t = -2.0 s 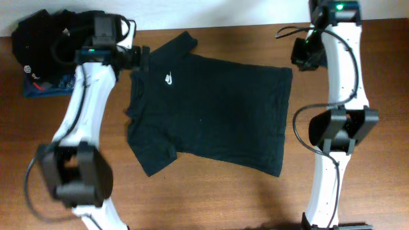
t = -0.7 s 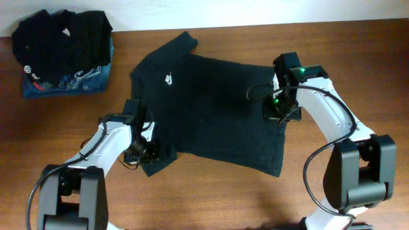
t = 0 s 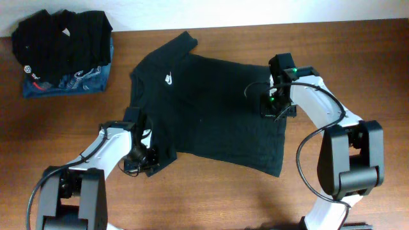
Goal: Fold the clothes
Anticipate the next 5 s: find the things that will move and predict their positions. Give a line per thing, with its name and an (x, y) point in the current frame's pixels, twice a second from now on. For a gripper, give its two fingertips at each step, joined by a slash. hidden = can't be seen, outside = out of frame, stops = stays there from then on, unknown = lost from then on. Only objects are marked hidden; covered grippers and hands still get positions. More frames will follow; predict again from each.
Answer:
dark green T-shirt: (208, 107) (208, 107) (208, 107) (217, 107) (226, 106) (231, 106) stops
robot's left gripper: (152, 170)/(152, 170) (152, 173)/(152, 173) (152, 174)/(152, 174) (151, 190)/(151, 190) (151, 194)/(151, 194) (153, 173)/(160, 172) (144, 168)/(173, 164) (148, 166)/(176, 162) (149, 166)/(176, 162) (152, 169)/(178, 163) (164, 162)/(175, 160)
robot's right gripper: (269, 116)/(269, 116) (278, 113)/(278, 113) (275, 120)/(275, 120) (293, 114)/(293, 114) (303, 107)/(303, 107) (304, 84)/(325, 91) (325, 103)/(355, 118) (344, 118)/(379, 139) (314, 141)/(340, 162) (307, 144)/(331, 164) (305, 147)/(329, 166)

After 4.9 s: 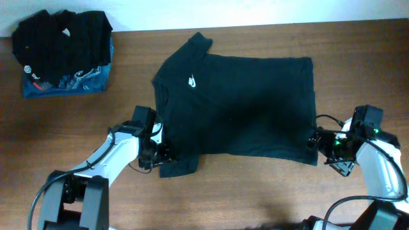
dark green T-shirt: (231, 106) (231, 106) (231, 106) (231, 106) (231, 106) (231, 106) (233, 108) (243, 125) (249, 160) (238, 166) (237, 134)
robot's left gripper: (161, 163)/(177, 159) (169, 163)/(169, 163) (170, 163)/(170, 163) (170, 162)/(170, 162) (170, 162)/(170, 162) (169, 161)/(169, 161) (167, 149)/(167, 149) (150, 143)/(150, 143) (103, 143)/(103, 143) (65, 176)/(65, 176) (110, 92)/(110, 92)
robot's right gripper: (307, 144)/(331, 163) (303, 150)/(326, 170) (302, 151)/(323, 171) (309, 154)/(319, 164) (305, 153)/(307, 156) (307, 157)/(307, 157) (331, 136)/(331, 137) (353, 133)/(353, 133) (404, 135)/(405, 135) outside (405, 91)/(406, 92)

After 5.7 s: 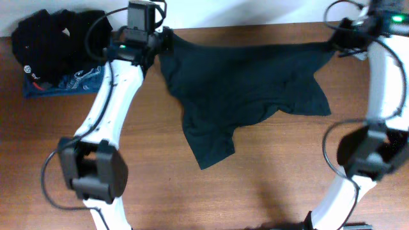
robot's left gripper: (159, 35)/(166, 35) (154, 55)/(180, 58) (173, 124)/(194, 128) (182, 132)/(199, 136) (192, 146)/(210, 148) (190, 160)/(208, 160) (202, 158)/(203, 158) stops
robot's right gripper: (333, 44)/(333, 44) (314, 58)/(342, 69) (323, 79)/(357, 89) (321, 73)/(355, 84) (317, 78)/(349, 88) (315, 82)/(347, 91) (309, 94)/(340, 102) (312, 101)/(336, 113) (315, 97)/(332, 109) (314, 104)/(331, 117) (316, 106)/(329, 115)

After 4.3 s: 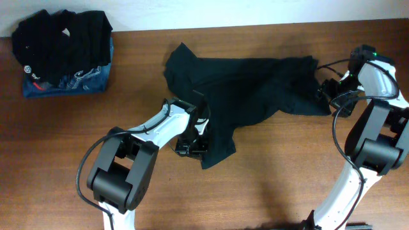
dark green T-shirt: (236, 95) (236, 95) (235, 96) (235, 103) (238, 112) (237, 111) (237, 109) (238, 104) (232, 109) (226, 114) (226, 113)
robot's left gripper: (203, 158)/(203, 158) (203, 158)/(203, 158) (202, 161)/(202, 161) (192, 162)/(192, 162) (178, 166)/(178, 166) (174, 165)/(174, 165) (185, 139)/(185, 139) (184, 124)/(184, 124) (169, 139)/(169, 139) (140, 150)/(140, 150) (147, 138)/(147, 138)
robot's right gripper: (315, 102)/(333, 115) (315, 104)/(330, 115) (322, 113)/(322, 114) (325, 117)/(325, 117) (334, 123)/(334, 123) (326, 122)/(326, 122) (318, 106)/(318, 107) (317, 95)/(318, 95) (329, 99)/(330, 100) (331, 111)/(331, 111) (331, 111)/(331, 112)

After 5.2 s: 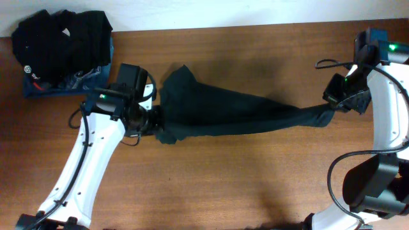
dark green T-shirt: (227, 112) (229, 111) (231, 111) (233, 111) (233, 111) (233, 111) (228, 113) (211, 121) stops
robot's left gripper: (155, 128)/(155, 128) (164, 111)/(164, 111) (164, 99)/(165, 98) (162, 117)/(181, 114) (176, 135)/(196, 133) (172, 133)/(191, 132) (174, 141)/(174, 141) (143, 149)/(153, 149) (133, 132)/(159, 131) (158, 133)/(185, 125) (163, 141)/(189, 131)
robot's right gripper: (331, 108)/(332, 108) (331, 97)/(331, 97) (323, 104)/(324, 105) (322, 103)/(325, 105) (312, 95)/(339, 111) stops

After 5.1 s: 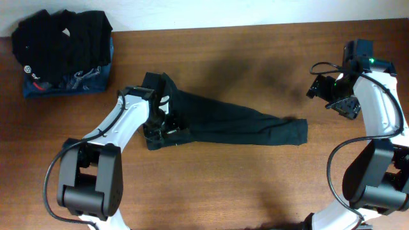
robot's left gripper: (163, 140)/(189, 131) (172, 138)/(182, 134) (179, 124)/(179, 124) (163, 116)/(189, 109) (164, 104)/(190, 98) (141, 88)/(168, 82) (139, 93)/(165, 89) (141, 95)/(167, 90) (145, 90)/(166, 87) (156, 90)/(156, 90) (159, 86)/(159, 86)
robot's right gripper: (312, 97)/(340, 112) (312, 97)/(340, 112) (312, 97)/(340, 112) (312, 97)/(340, 112) (312, 98)/(339, 113) (310, 101)/(337, 116) (310, 101)/(337, 116) (310, 101)/(337, 116) (310, 101)/(337, 116) (309, 103)/(337, 118) (294, 108)/(321, 122)

